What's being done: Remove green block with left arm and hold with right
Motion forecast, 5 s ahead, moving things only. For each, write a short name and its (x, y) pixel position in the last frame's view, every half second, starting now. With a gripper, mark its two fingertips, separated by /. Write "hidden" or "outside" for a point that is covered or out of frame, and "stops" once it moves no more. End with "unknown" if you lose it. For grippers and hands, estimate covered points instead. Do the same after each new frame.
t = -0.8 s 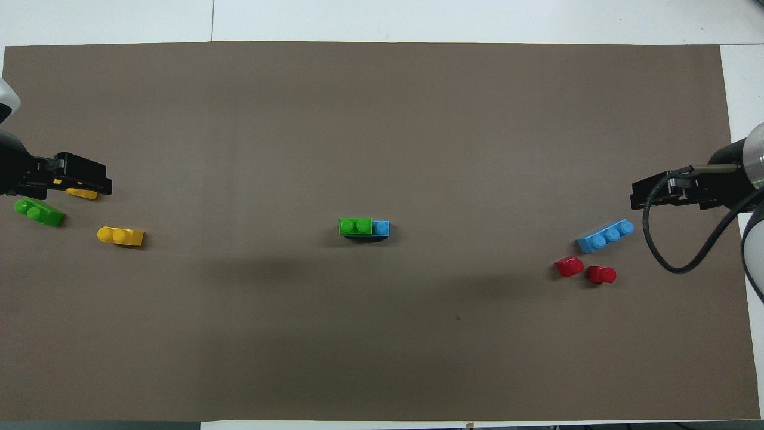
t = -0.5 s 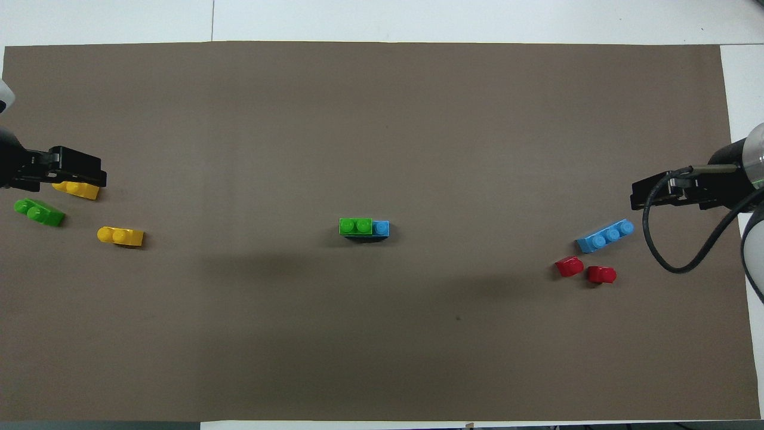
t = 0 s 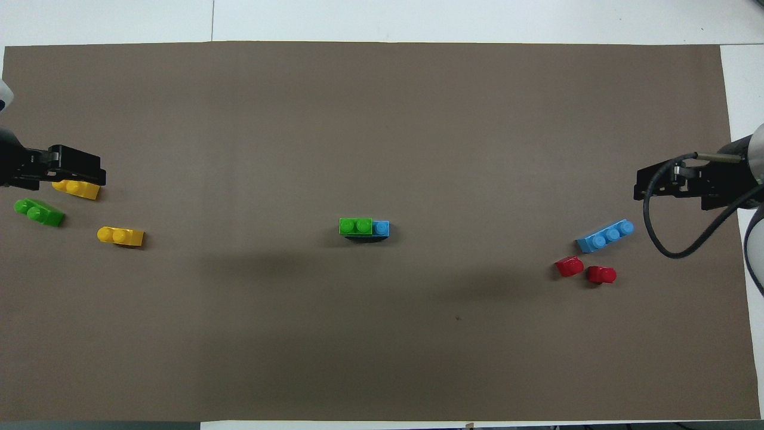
robot's left gripper: (97, 176)/(34, 181) (98, 177)/(35, 183) (160, 185)/(103, 206) (236, 190)/(198, 233) (270, 184)/(255, 236) (305, 197)/(300, 248) (334, 210)/(335, 259) (337, 205)/(341, 251) (338, 204)/(344, 249) (342, 200)/(350, 244) (349, 204)/(355, 244)
robot's right gripper: (700, 202)/(637, 191) (584, 220)/(546, 175) (486, 232)/(474, 182) (439, 242)/(432, 194) (408, 248)/(404, 202) (400, 252)/(396, 208) (388, 250)/(387, 207) (385, 247)/(384, 210) (387, 232)/(387, 217) stops

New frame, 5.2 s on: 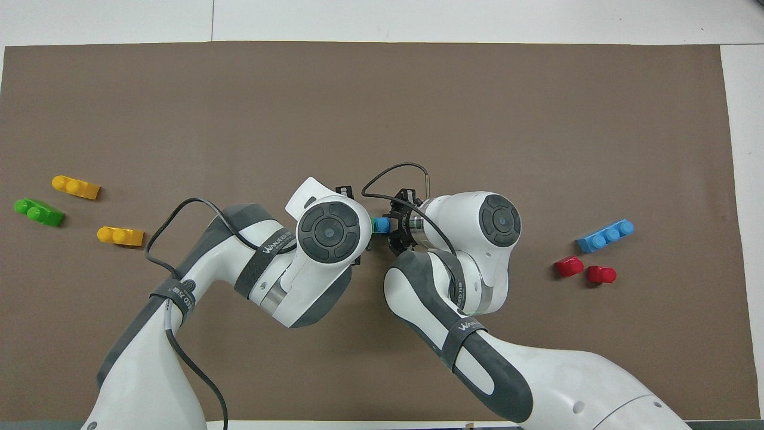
green block: hidden hidden (311, 206) (237, 188) (173, 178) (159, 173) (158, 171) stops
long blue block: (368, 226) (368, 223) (381, 215) (448, 190) (537, 184) (550, 191) stops
robot's left gripper: (349, 209)/(353, 235) (350, 214)/(352, 230) (305, 197)/(306, 214) (225, 174)/(223, 191) (166, 165)/(162, 182) (155, 160)/(150, 175) (153, 157)/(148, 171) (154, 143)/(142, 174) (134, 124)/(110, 162) (113, 138)/(65, 162) (92, 185)/(29, 196)
robot's right gripper: (386, 232)/(386, 217) (386, 231)/(387, 216) (387, 229)/(387, 213) (476, 185)/(474, 169) (555, 188)/(552, 173) (564, 195)/(561, 180) (575, 204)/(567, 167) (606, 195)/(587, 152) (663, 207)/(613, 181) (699, 198)/(635, 196) (709, 194)/(644, 194)

